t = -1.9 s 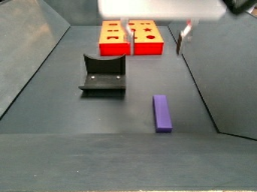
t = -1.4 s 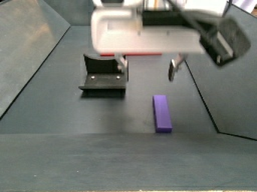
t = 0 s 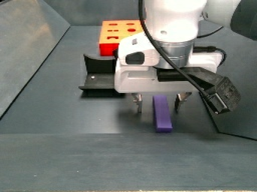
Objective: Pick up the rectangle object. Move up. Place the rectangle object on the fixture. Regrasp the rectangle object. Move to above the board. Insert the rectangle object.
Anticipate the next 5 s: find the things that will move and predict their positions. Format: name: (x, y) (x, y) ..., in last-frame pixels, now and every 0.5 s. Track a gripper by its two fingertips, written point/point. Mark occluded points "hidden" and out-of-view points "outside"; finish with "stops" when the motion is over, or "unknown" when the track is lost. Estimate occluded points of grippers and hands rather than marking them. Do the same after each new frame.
purple rectangular block: (162, 113) (162, 114) (161, 113) (158, 110) (160, 98) (162, 84) (159, 67) (155, 49) (139, 38) (118, 35) (104, 32)
gripper: (142, 109)/(174, 108) (151, 109)/(165, 108) (148, 108)/(163, 107) (147, 106)/(161, 105) (148, 93)/(164, 93) (149, 79)/(166, 79) (152, 60)/(170, 61) (152, 42)/(171, 42) (128, 36)/(143, 36) (113, 34)/(126, 34) (97, 30)/(111, 30)

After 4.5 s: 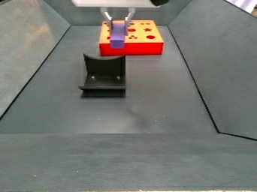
purple rectangular block: (118, 35) (104, 32) (101, 24) (103, 27) (105, 40) (105, 64) (104, 69) stops
gripper: (113, 34)/(126, 34) (97, 30)/(111, 30) (94, 20)/(110, 20) (95, 17)/(111, 17) (97, 35)/(112, 35) (97, 58)/(110, 58) (97, 64)/(110, 64) (88, 58)/(117, 58) (84, 36)/(115, 37) (83, 14)/(116, 13) (84, 6)/(117, 3)

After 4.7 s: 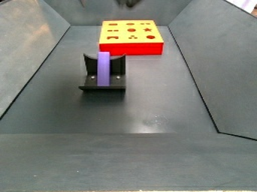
purple rectangular block: (104, 69) (104, 69) (104, 69) (104, 69) (104, 69) (104, 69) (104, 69) (104, 69) (105, 69) (101, 47) (95, 21)
gripper: (84, 4)/(117, 2) (84, 7)/(117, 4) (84, 9)/(118, 4) (84, 8)/(119, 5) (84, 7)/(120, 4) (84, 6)/(120, 3) (89, 33)/(122, 29) (91, 54)/(121, 52) (97, 65)/(115, 63) (95, 48)/(108, 48) (89, 12)/(105, 14)

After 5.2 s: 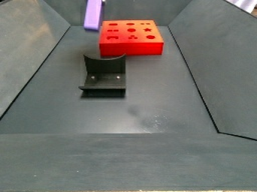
purple rectangular block: (94, 10) hidden hidden hidden hidden hidden hidden hidden (122, 0) (118, 4) (114, 8)
gripper: (88, 0)/(104, 3) outside outside outside outside outside outside outside outside outside (106, 3)/(115, 4)

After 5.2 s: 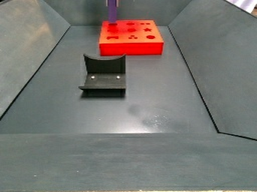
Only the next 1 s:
purple rectangular block: (112, 10) (114, 12) (114, 17)
gripper: (107, 5)/(116, 5) (109, 7)/(118, 7) (109, 14)/(117, 14)

